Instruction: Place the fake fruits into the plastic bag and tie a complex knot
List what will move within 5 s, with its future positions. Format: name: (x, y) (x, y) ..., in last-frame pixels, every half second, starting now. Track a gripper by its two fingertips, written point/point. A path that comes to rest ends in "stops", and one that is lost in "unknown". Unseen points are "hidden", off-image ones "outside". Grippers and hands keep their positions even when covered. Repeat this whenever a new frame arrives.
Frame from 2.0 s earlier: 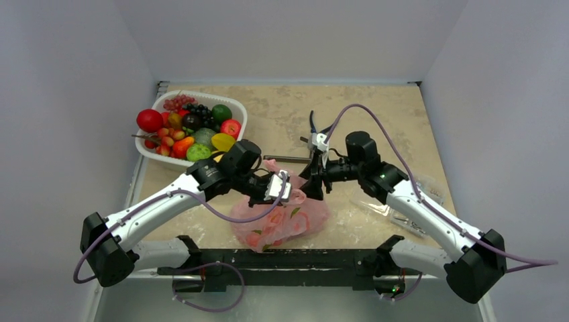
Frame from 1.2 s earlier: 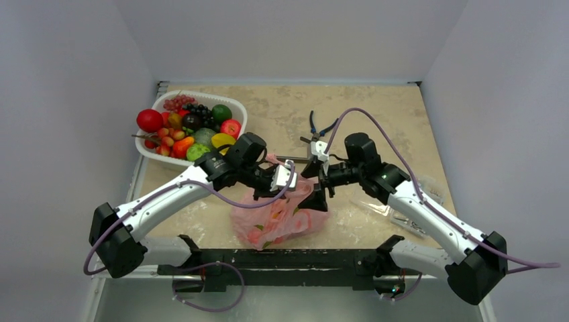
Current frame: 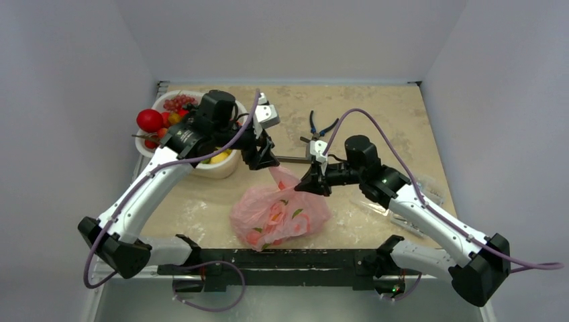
pink plastic bag: (280, 213) (280, 213) (280, 213) (281, 217) (284, 213) (287, 210) stops
robot's left gripper: (274, 147)/(279, 162) (273, 165)/(274, 173) (270, 169)/(270, 169) (277, 219)/(277, 219) (283, 208)/(283, 208) (287, 200)/(287, 200) (289, 206)/(289, 206) (291, 200)/(291, 200) (294, 198)/(294, 198) (298, 197)/(298, 197) (300, 193)/(300, 193)
robot's right gripper: (295, 188)/(295, 188) (296, 188)/(296, 188) (297, 189)/(297, 189) (296, 189)/(296, 189) (297, 195)/(297, 195) (298, 200)/(298, 200) (301, 189)/(307, 174) (302, 183)/(303, 181) (292, 209)/(296, 205) (283, 201)/(286, 195) (300, 193)/(306, 183)

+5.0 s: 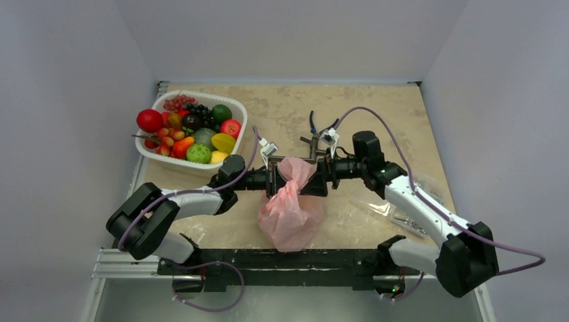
pink plastic bag: (291, 209) (292, 209) (293, 213) (297, 215) (299, 213) (300, 213) (302, 212) (304, 212) stops
robot's left gripper: (300, 193)/(300, 193) (300, 193)/(300, 193) (305, 203)/(305, 203) (308, 197)/(308, 197) (308, 197)/(308, 197) (308, 197)/(308, 197) (310, 200)/(310, 200) (311, 200)/(311, 200) (314, 196)/(314, 196) (314, 200)/(314, 200) (313, 202)/(313, 203)
robot's right gripper: (301, 193)/(307, 183) (302, 198)/(303, 196) (293, 197)/(297, 191) (294, 200)/(300, 190) (314, 192)/(316, 190) (309, 193)/(310, 192) (300, 190)/(302, 187) (305, 194)/(308, 189) (310, 198)/(311, 193) stops

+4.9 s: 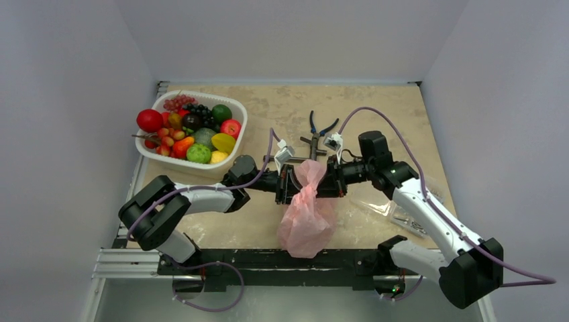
pink plastic bag: (307, 213) (308, 212) (311, 212) (310, 213) (308, 213) (305, 213) (303, 208) (302, 200) (297, 200) (297, 203) (298, 205)
robot's left gripper: (313, 203)/(313, 203) (292, 189)/(292, 197) (287, 196)/(289, 217) (301, 186)/(305, 210) (295, 198)/(296, 201) (287, 197)/(287, 197) (270, 192)/(270, 192) (259, 183)/(259, 183) (251, 180)/(251, 180) (244, 185)/(244, 185) (254, 185)/(259, 199)
robot's right gripper: (311, 196)/(311, 196) (312, 196)/(312, 196) (312, 195)/(312, 195) (308, 196)/(308, 196) (309, 195)/(309, 195) (310, 196)/(310, 196) (313, 194)/(313, 194) (310, 184)/(310, 184) (306, 187)/(306, 187) (309, 188)/(309, 188) (310, 190)/(310, 190)

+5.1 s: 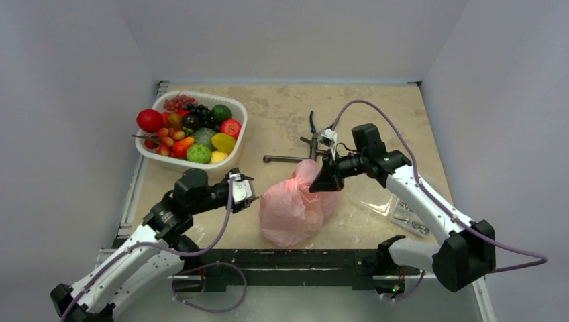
pink plastic bag: (298, 205) (298, 205) (296, 205) (296, 207) (292, 208) (293, 210) (295, 210) (298, 210) (306, 214) (310, 216) (312, 218)
robot's left gripper: (254, 181)/(259, 195) (301, 179)/(301, 187) (303, 183)/(302, 193) (300, 188)/(300, 188) (294, 185)/(294, 185) (297, 186)/(297, 186) (260, 153)/(272, 169) (258, 191)/(264, 209) (286, 191)/(290, 213) (313, 192)/(314, 195) (290, 202)/(296, 217)
robot's right gripper: (310, 190)/(310, 190) (307, 186)/(307, 186) (304, 187)/(304, 187) (304, 188)/(306, 179) (309, 200)/(312, 193) (297, 190)/(302, 183) (306, 192)/(306, 192) (309, 195)/(309, 195) (311, 196)/(311, 196) stops

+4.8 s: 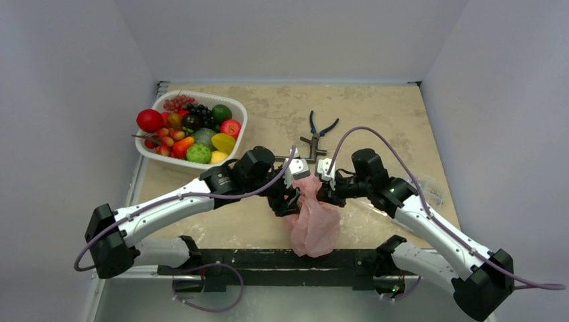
pink plastic bag: (312, 218) (313, 218) (309, 209) (305, 199) (302, 190) (301, 189) (301, 188) (316, 184) (322, 183) stops
robot's left gripper: (296, 196)/(301, 210) (294, 204)/(300, 216) (297, 210)/(298, 211) (266, 190)/(266, 190) (244, 183)/(244, 183) (243, 153)/(243, 153) (239, 183)/(239, 183) (227, 170)/(227, 170) (220, 174)/(229, 192) (265, 155)/(272, 177) (280, 171)/(280, 171)
robot's right gripper: (314, 198)/(314, 198) (314, 197)/(314, 197) (315, 197)/(315, 197) (325, 185)/(325, 185) (341, 188)/(341, 188) (346, 171)/(346, 171) (352, 191)/(352, 191) (366, 180)/(366, 180) (374, 187)/(374, 187) stops

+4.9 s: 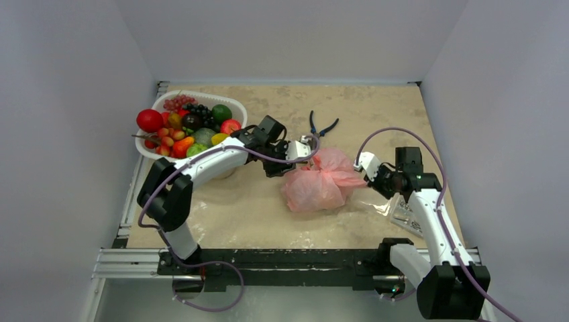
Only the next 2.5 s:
pink plastic bag: (320, 181) (311, 181) (305, 181) (299, 185) (298, 189) (296, 193)
robot's left gripper: (281, 166)/(282, 174) (261, 176)/(261, 176) (254, 179)/(254, 179) (271, 179)/(271, 179) (267, 207)/(268, 215) (243, 148)/(254, 173)
robot's right gripper: (374, 187)/(374, 187) (367, 183)/(367, 183) (360, 177)/(360, 177) (323, 164)/(323, 164) (321, 178)/(326, 173) (325, 157)/(343, 137)

